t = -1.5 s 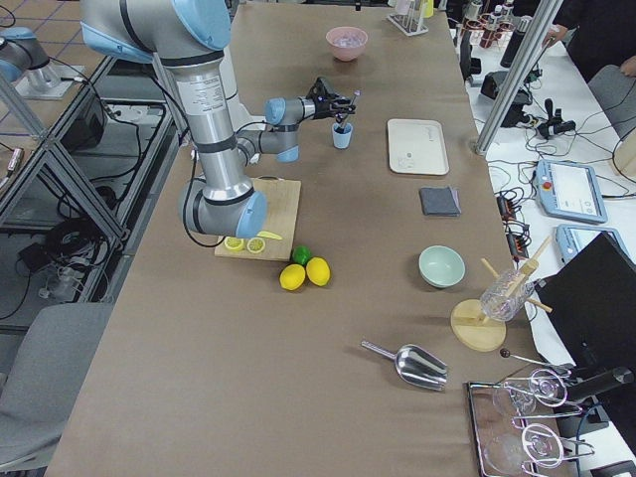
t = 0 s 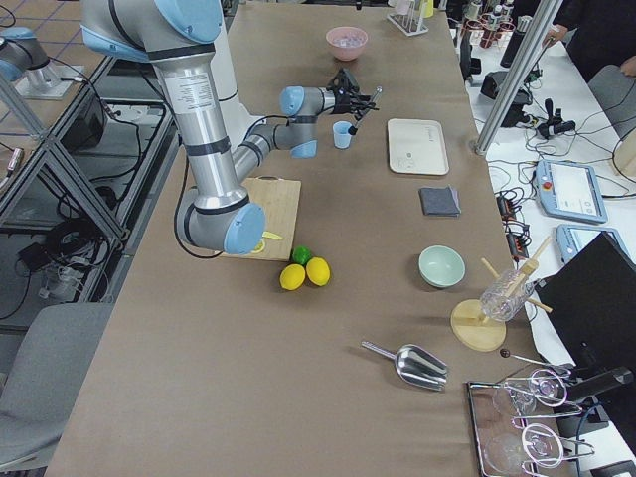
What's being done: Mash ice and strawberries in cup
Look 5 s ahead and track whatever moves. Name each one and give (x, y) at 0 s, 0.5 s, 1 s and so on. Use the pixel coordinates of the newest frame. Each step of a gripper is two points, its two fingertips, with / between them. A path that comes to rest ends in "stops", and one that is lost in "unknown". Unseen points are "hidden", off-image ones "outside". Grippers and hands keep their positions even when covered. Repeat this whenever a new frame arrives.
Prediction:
steel muddler with black tip: (366, 110) (366, 151) (366, 192) (365, 222) (364, 240) (363, 254) (363, 256) (363, 256) (363, 256) hidden hidden
robot's left gripper: (359, 3)/(357, 12) (359, 2)/(357, 11) outside/(358, 9) outside/(359, 9) outside/(359, 7) outside/(360, 7) outside/(360, 7) outside/(360, 6) outside outside outside
robot's right gripper: (371, 100)/(375, 106) (392, 144)/(395, 151) (383, 190)/(384, 197) (380, 226)/(381, 232) (379, 246)/(380, 252) (377, 251)/(378, 257) (377, 248)/(379, 261) (390, 232)/(392, 256) (395, 248)/(399, 277) (374, 272)/(377, 304) (362, 281)/(365, 315)

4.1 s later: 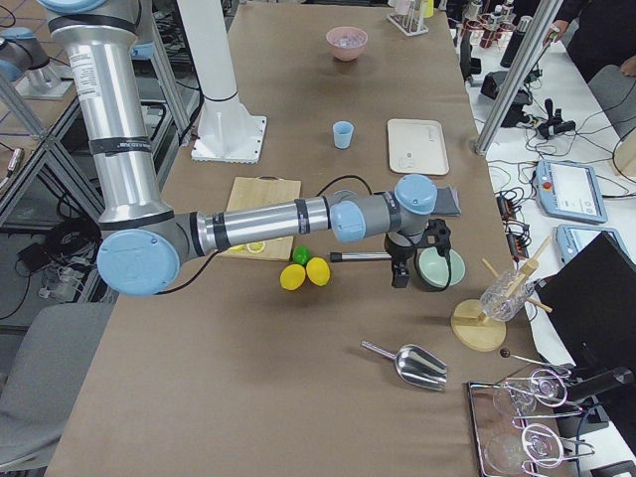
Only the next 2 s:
robot's right gripper: (391, 255)/(395, 285) (369, 275)/(372, 308) (361, 282)/(364, 316) (357, 288)/(361, 322) (357, 288)/(361, 322)

